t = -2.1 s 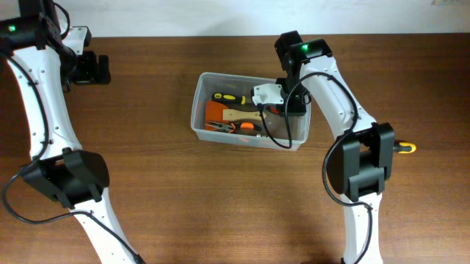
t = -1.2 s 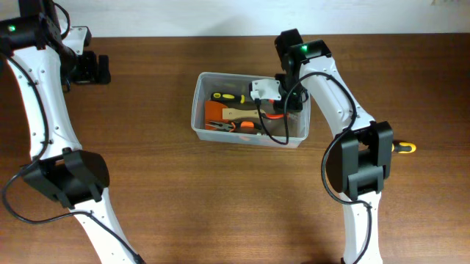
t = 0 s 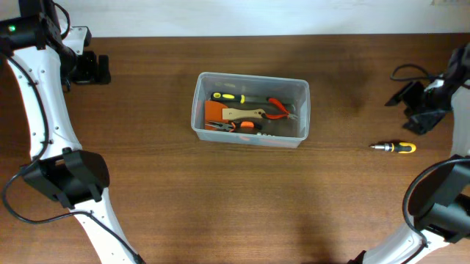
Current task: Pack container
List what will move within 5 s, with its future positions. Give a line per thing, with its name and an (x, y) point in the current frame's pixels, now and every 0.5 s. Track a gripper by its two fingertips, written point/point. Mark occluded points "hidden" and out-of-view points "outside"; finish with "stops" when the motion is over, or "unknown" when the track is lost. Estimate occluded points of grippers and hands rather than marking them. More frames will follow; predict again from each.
stubby yellow and black screwdriver: (394, 147) (394, 147) (394, 147) (394, 148) (393, 151) (392, 149) (370, 121) (323, 94) (282, 112) (276, 128) (276, 131)
robot's right gripper: (387, 104)/(402, 124) (373, 136)/(380, 157) (393, 147)/(400, 168) (399, 144)/(406, 163) (390, 145)/(396, 163) (390, 151)/(391, 154) (374, 120)/(376, 122) (291, 99)/(293, 97) (270, 115)/(270, 112) (276, 133)/(276, 114) (268, 113)/(283, 84)

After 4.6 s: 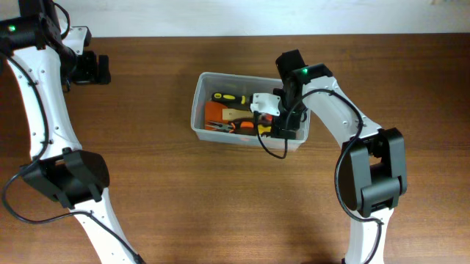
robot's right gripper: (275, 138)/(277, 109) (269, 97)/(289, 67) (290, 59)/(330, 17) (312, 55)/(360, 15) (385, 95)/(460, 58) (339, 163)/(386, 138) (317, 190)/(354, 169) (311, 192)/(347, 176) stops

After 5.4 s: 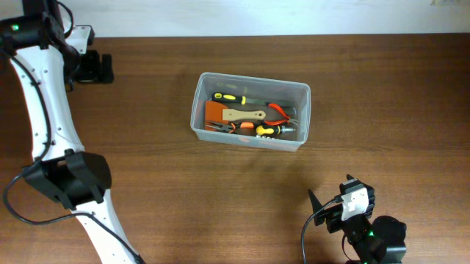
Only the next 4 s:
robot's left gripper: (76, 79)/(114, 78) (39, 38)/(98, 45) (64, 121)/(119, 122) (102, 159)/(146, 161) (118, 165)/(159, 170) (122, 167)/(163, 173) stops

